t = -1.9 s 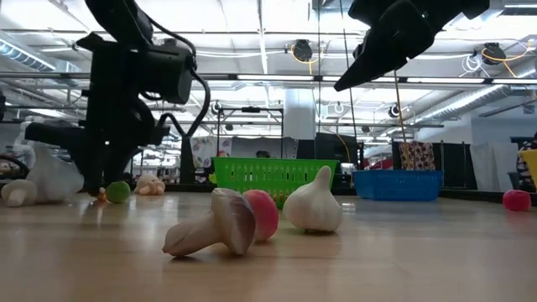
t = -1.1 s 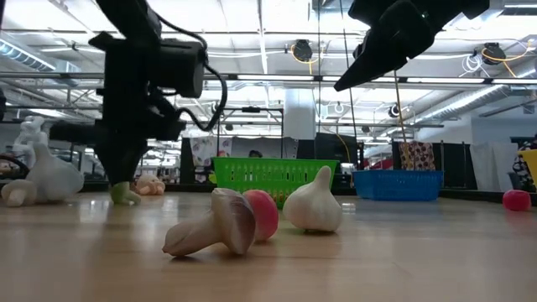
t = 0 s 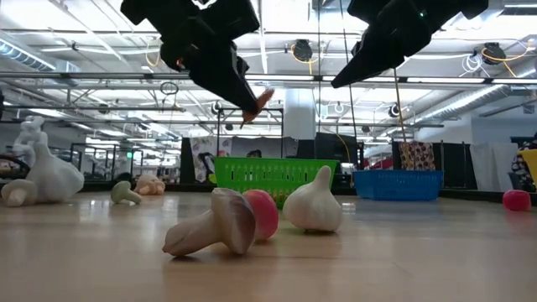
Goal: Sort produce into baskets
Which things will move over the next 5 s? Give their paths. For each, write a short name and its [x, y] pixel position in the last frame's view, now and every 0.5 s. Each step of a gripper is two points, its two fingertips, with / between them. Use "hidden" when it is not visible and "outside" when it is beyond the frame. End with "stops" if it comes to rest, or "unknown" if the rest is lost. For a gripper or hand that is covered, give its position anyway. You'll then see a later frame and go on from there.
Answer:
robot's left gripper: [258, 111]/[255, 111] [246, 115]/[242, 118] [200, 78]/[194, 75] [183, 11]/[182, 7] [185, 14]/[183, 11] [185, 13]/[183, 11] [185, 22]/[182, 20] stops
robot's right gripper: [333, 84]/[331, 86] [332, 84]/[331, 86] [327, 73]/[327, 79] [355, 59]/[355, 70] [501, 121]/[508, 121] [535, 158]/outside outside outside outside [533, 158]/[533, 158] outside

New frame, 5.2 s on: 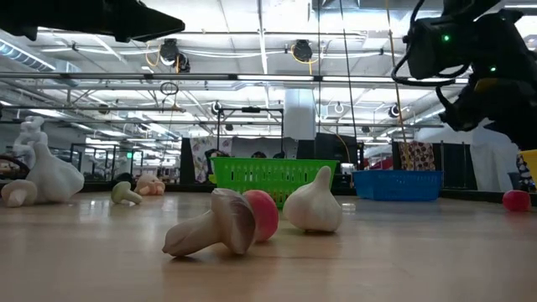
white garlic bulb: hidden hidden hidden hidden [445, 141] [417, 144] [401, 142] hidden hidden hidden hidden
robot's left gripper: [185, 26]/[182, 24] [185, 27]/[182, 24] [185, 27]/[182, 24] [185, 27]/[182, 24] [185, 26]/[182, 23] [185, 21]/[183, 19] [185, 30]/[182, 28] [185, 34]/[182, 31] [184, 37]/[181, 35] [184, 39]/[181, 37] [183, 44]/[180, 42]
robot's right gripper: outside outside outside outside [488, 139]/[488, 139] [419, 140]/[419, 140] [410, 141]/[410, 141] [400, 146]/[404, 146] [382, 145]/[390, 146] [332, 123]/[338, 128] [304, 60]/[298, 69]

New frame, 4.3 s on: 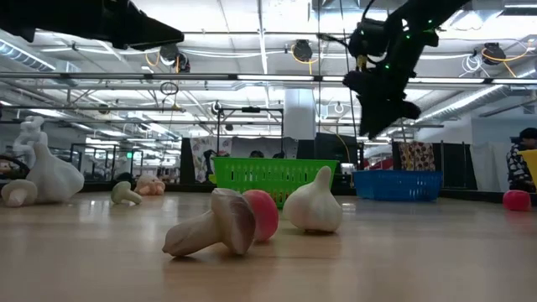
white garlic bulb: [313, 205] [313, 205] [313, 205] [313, 205] [313, 205] [326, 205] [335, 183] [339, 140] [360, 134] [376, 153] hidden
robot's left gripper: [184, 38]/[181, 35] [183, 44]/[180, 42] [183, 44]/[180, 41] [183, 45]/[179, 42] [182, 47]/[179, 44] [182, 47]/[179, 44] [182, 47]/[179, 44] [182, 47]/[179, 44] [182, 47]/[179, 45] [181, 51]/[178, 49] [174, 77]/[171, 75]
robot's right gripper: [359, 136]/[366, 139] [304, 83]/[305, 90] [290, 74]/[277, 81] [297, 83]/[279, 92] [314, 150]/[294, 150] [327, 194]/[304, 190] [317, 191]/[312, 190] [311, 94]/[311, 94] [340, 131]/[340, 131] [363, 147]/[364, 147] [371, 151]/[376, 149]

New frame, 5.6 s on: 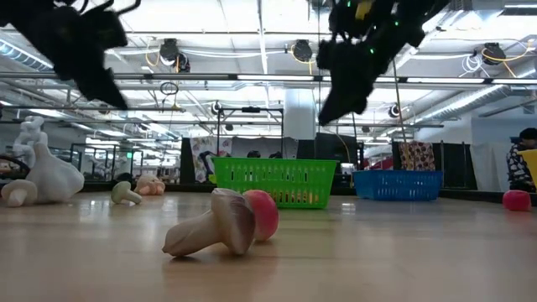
large white garlic bulb: [54, 177] [54, 177] [54, 177] [54, 177] [54, 177] [56, 176] [120, 132] [244, 102] [329, 119] [393, 143] [397, 149]
robot's left gripper: [128, 109]/[124, 102] [67, 127]/[63, 119] [58, 135]/[50, 129] [45, 150]/[36, 145] [42, 156]/[31, 153] [39, 156]/[37, 155] [99, 116]/[99, 115] [223, 96]/[223, 95] [333, 126]/[334, 125] [375, 141]/[376, 140] [382, 146]/[383, 146]
robot's right gripper: [316, 119]/[318, 124] [291, 74]/[289, 80] [291, 81]/[288, 86] [293, 85]/[290, 89] [295, 86]/[291, 90] [295, 86]/[291, 90] [298, 91]/[294, 94] [320, 90]/[318, 92] [346, 94]/[344, 96] [363, 84]/[361, 87] [370, 82]/[367, 85]

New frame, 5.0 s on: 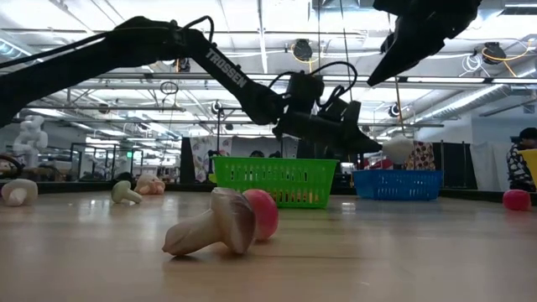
beige garlic bulb: [148, 184] [148, 184] [148, 184] [148, 184] [148, 184] [148, 184] [148, 184] [149, 184] [153, 184] [156, 182] [174, 164]
robot's left gripper: [382, 146]/[383, 146] [378, 155]/[383, 149] [331, 134]/[336, 127] [191, 86]/[190, 78] [95, 95]/[86, 87] [126, 132]/[118, 133] [125, 163]/[118, 165] [135, 187]/[128, 189] [144, 190]/[137, 193] [142, 192]/[140, 192] [153, 170]/[152, 171]
robot's right gripper: [370, 82]/[367, 85] [370, 82]/[368, 85] [370, 82]/[368, 85] [368, 81]/[365, 84] [352, 79]/[350, 82] [328, 95]/[326, 96] [337, 108]/[335, 107] [341, 112]/[338, 110] [341, 112]/[338, 110] [341, 112]/[338, 110] [346, 113]/[342, 111]

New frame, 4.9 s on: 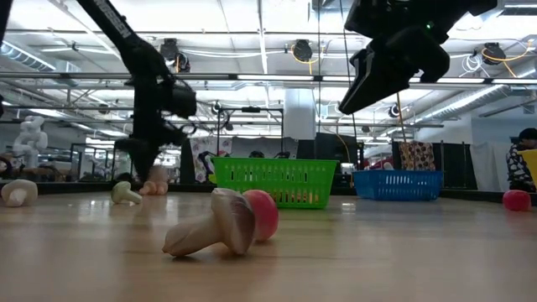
beige garlic bulb: [156, 175] [224, 134] [313, 117] [344, 131] [367, 146] hidden hidden hidden hidden hidden hidden
robot's left gripper: [142, 182]/[141, 182] [217, 146]/[217, 146] [315, 128]/[316, 128] [369, 145]/[371, 145] [370, 159]/[371, 159] [363, 160]/[370, 160] [347, 143]/[353, 143] [273, 164]/[273, 165] [268, 166]/[266, 167] [206, 121]/[206, 119] [180, 73]/[178, 70]
robot's right gripper: [343, 113]/[339, 112] [359, 100]/[356, 100] [371, 80]/[373, 80] [378, 85]/[380, 84] [376, 83]/[379, 83] [376, 83]/[379, 83] [378, 84]/[380, 84] [378, 80]/[380, 80] [379, 81]/[380, 81] [347, 91]/[350, 91] [303, 104]/[308, 106]

